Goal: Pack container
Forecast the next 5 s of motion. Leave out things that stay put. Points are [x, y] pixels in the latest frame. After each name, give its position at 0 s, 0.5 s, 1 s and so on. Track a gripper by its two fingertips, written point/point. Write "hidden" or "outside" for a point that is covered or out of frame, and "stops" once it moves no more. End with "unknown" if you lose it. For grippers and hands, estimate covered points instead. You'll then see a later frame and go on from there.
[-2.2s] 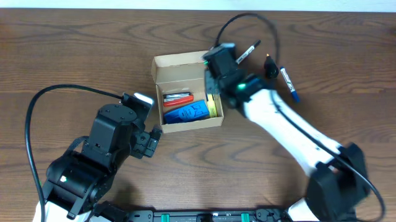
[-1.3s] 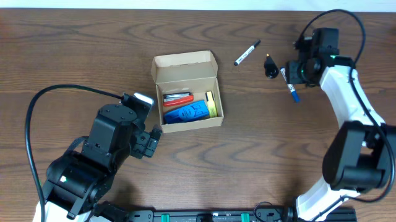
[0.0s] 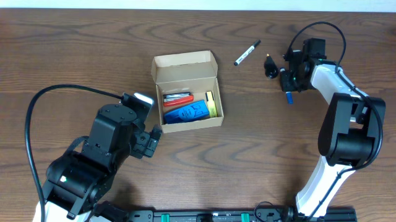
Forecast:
blue-capped white marker: [286, 86] [286, 88] hidden hidden hidden hidden [183, 105] stops
right gripper: [284, 87]/[286, 81] [270, 84]/[270, 78] [239, 77]/[235, 70] [199, 103]/[198, 97] [194, 105]/[192, 99] [190, 105]/[189, 98] [199, 96]/[194, 84] [220, 76]/[210, 60] [227, 55]/[225, 34] [236, 56]/[227, 36] [245, 60]/[227, 42]

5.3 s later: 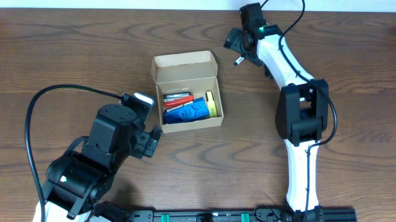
black-capped white marker: [247, 53] [247, 53] [247, 53] [247, 53] [247, 53] [247, 53] [252, 56] [263, 62] stops
right gripper: [251, 62]/[227, 45] [255, 65]/[232, 46] [259, 70]/[235, 52] [260, 73]/[237, 55] [258, 69]/[234, 53] [244, 53]/[219, 38] [248, 59]/[222, 42] [254, 64]/[225, 46] [271, 60]/[245, 41] [278, 61]/[252, 41] [276, 66]/[251, 46]

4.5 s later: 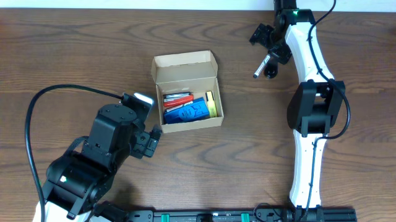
black-capped white marker: [265, 63] [265, 63] [265, 63] [265, 63] [265, 63] [265, 63] [265, 63] [265, 63] [265, 63] [261, 61] [256, 58]
black teardrop correction tape: [271, 67] [271, 67] [271, 67] [271, 67] [271, 67] [271, 67] [271, 67] [271, 67] [271, 67] [274, 72] [279, 79]
right gripper: [278, 61]/[252, 41] [276, 66]/[251, 46] [276, 73]/[252, 55] [278, 80]/[254, 64] [277, 70]/[251, 52] [266, 61]/[239, 43] [269, 64]/[241, 46] [272, 65]/[244, 47] [273, 66]/[246, 48] [271, 66]/[244, 49] [267, 67]/[244, 54]

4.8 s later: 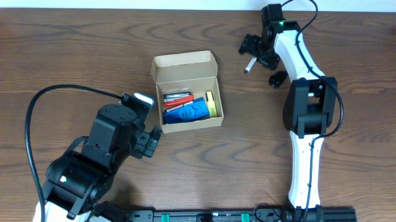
black-capped white marker: [256, 58] [257, 59] [257, 56] [250, 45] [216, 57] [186, 92] [185, 104] [187, 103] stops
right gripper: [269, 68]/[242, 51] [263, 67]/[248, 58] [258, 63]/[251, 60] [253, 54]/[245, 52] [225, 66]/[220, 62] [201, 95]/[200, 88] [199, 105]/[197, 99] [203, 98]/[195, 89] [227, 79]/[218, 64] [273, 67]/[261, 44] [292, 77]/[268, 55]

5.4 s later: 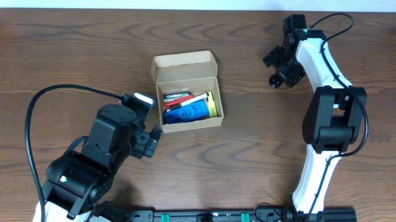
black teardrop correction tape: [279, 79] [279, 79] [279, 79] [275, 74] [245, 66] [204, 81] [198, 97] [201, 101] [204, 105] [207, 109] [207, 109]
left gripper: [157, 129]/[150, 154] [157, 129]/[150, 154] [157, 129]/[150, 154] [157, 129]/[150, 154] [157, 129]/[150, 154] [157, 129]/[150, 154] [157, 129]/[150, 154] [157, 129]/[150, 154] [157, 129]/[150, 154] [158, 129]/[150, 153] [156, 115]/[150, 138]
right gripper: [288, 84]/[266, 62] [288, 87]/[269, 66] [285, 83]/[273, 71] [281, 77]/[271, 67] [251, 69]/[240, 62] [211, 82]/[198, 79] [205, 97]/[191, 97] [210, 93]/[196, 93] [215, 88]/[201, 88] [223, 82]/[212, 79] [239, 71]/[237, 58]

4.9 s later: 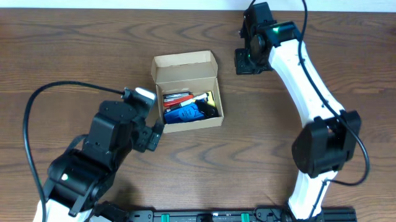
blue-capped white marker: [183, 105] [183, 105] [183, 105] [182, 104] [183, 100] [184, 96] [185, 93] [185, 91] stops
black-capped white marker: [189, 102] [189, 102] [189, 102] [189, 101] [189, 97] [191, 93] [192, 90] [191, 89] stops
black teardrop correction tape: [207, 109] [207, 109] [207, 109] [206, 108] [206, 106] [208, 101] [209, 98] [209, 96] [208, 95] stops
cardboard box with hinged lid: [188, 93] [188, 93] [188, 93] [188, 89] [188, 81] [189, 74] [190, 70] [190, 68] [189, 67] [187, 68] [189, 78]
blue plastic block: [187, 112] [187, 112] [187, 112] [186, 111] [186, 109] [187, 105] [188, 102] [188, 100] stops
red and silver stapler: [178, 99] [178, 99] [178, 99] [178, 98] [178, 94] [180, 89] [181, 87] [181, 86] stops
yellow highlighter: [211, 104] [211, 104] [211, 104] [211, 103] [212, 100] [213, 95] [213, 93] [213, 92] stops
left gripper: [160, 125]/[152, 148] [141, 79]/[140, 96] [143, 83]/[142, 86] [153, 77]/[152, 81] [157, 74]/[156, 77] [158, 69]/[157, 73] [158, 65]/[157, 68] [158, 61]/[157, 64] [156, 54]/[155, 58] [152, 46]/[152, 50] [158, 44]/[157, 49]
right gripper: [241, 72]/[239, 58] [230, 67]/[230, 58] [221, 71]/[220, 67] [218, 72]/[217, 69] [218, 69]/[217, 65] [219, 63]/[218, 60] [220, 57]/[219, 54] [219, 55]/[218, 51] [218, 55]/[217, 51] [217, 55]/[217, 52] [218, 51]/[218, 47]

